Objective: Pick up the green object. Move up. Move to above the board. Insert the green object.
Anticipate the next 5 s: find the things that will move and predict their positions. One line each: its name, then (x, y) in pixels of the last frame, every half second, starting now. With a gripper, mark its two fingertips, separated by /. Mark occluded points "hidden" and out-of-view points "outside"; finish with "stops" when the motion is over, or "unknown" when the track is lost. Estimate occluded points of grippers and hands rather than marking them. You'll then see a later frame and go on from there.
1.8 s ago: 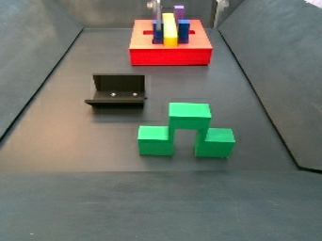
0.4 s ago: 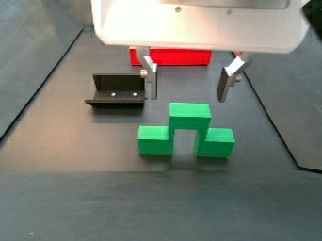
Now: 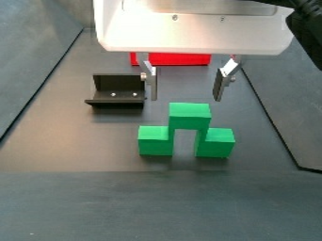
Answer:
green arch-shaped block: (187, 132) (187, 132) (187, 132) (187, 132) (187, 132) (187, 132) (194, 130) (201, 131) (203, 129) (204, 116) (215, 72)
gripper: (154, 95)/(212, 97) (144, 97)/(200, 98) (150, 104)/(205, 106) (155, 110)/(208, 111) (160, 119)/(211, 120) (165, 123)/(215, 123) (183, 124)/(205, 124) (187, 125)/(209, 125) (189, 126)/(211, 125) (188, 119)/(210, 118) (191, 85)/(217, 84)

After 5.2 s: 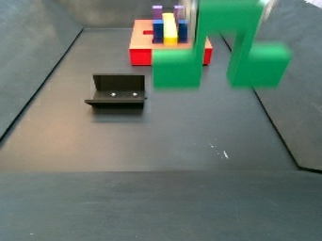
green arch-shaped block: (221, 48) (215, 8) hidden hidden hidden hidden hidden hidden (160, 2) (163, 7) (166, 10)
gripper: (200, 47)/(231, 46) outside outside outside outside outside outside outside outside outside (158, 1)/(171, 1)

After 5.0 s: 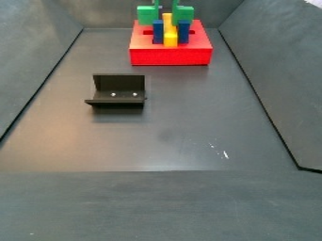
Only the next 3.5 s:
green arch-shaped block: (166, 10) (171, 11) (171, 13) (169, 13) (169, 16) (170, 19) (169, 25) (169, 29)
gripper: (158, 1)/(171, 1) (163, 1)/(175, 1) (164, 4)/(176, 4) (161, 5)/(173, 4) (162, 7)/(174, 7) (163, 12)/(175, 12) (162, 18)/(174, 18) (161, 27)/(173, 26)

